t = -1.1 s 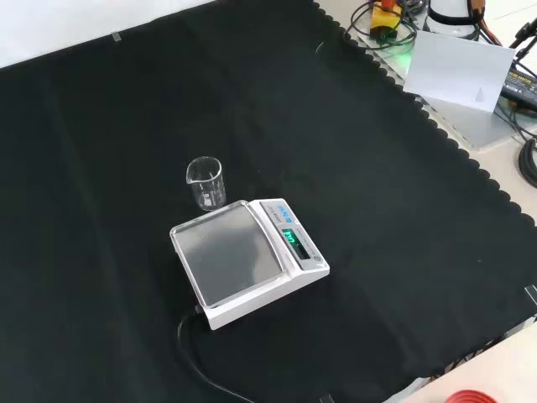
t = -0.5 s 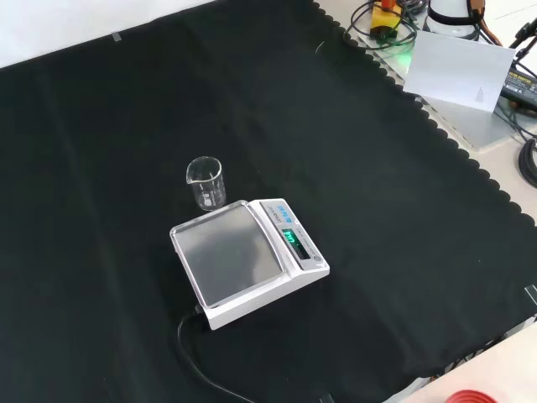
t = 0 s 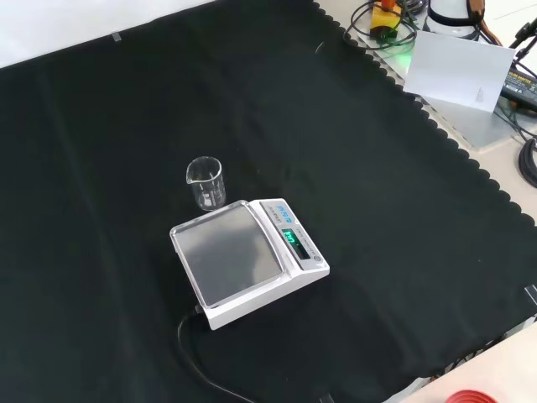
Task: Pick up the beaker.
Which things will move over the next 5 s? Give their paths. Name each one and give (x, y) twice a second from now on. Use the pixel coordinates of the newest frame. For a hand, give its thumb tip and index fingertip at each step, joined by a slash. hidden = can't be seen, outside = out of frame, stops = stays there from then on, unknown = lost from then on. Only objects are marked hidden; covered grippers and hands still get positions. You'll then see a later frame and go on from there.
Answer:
white five-fingered robot hand: outside outside (256, 14)/(185, 0) (243, 39)/(169, 20) (245, 78)/(172, 67) (244, 114)/(171, 109) (237, 138)/(162, 135) (233, 155)/(156, 154) (239, 169)/(163, 172) (244, 180)/(168, 182) (240, 183)/(183, 187)

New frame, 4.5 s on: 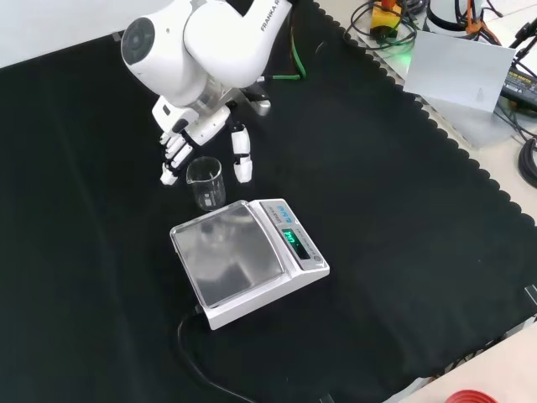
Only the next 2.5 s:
clear glass beaker: (206, 183) (212, 181) (217, 180) (222, 177) (219, 170) (212, 150)
white five-fingered robot hand: (244, 180)/(168, 182) (240, 183)/(183, 187) (237, 186)/(198, 192) (241, 193)/(204, 189) (237, 186)/(199, 180) (232, 167)/(190, 159)

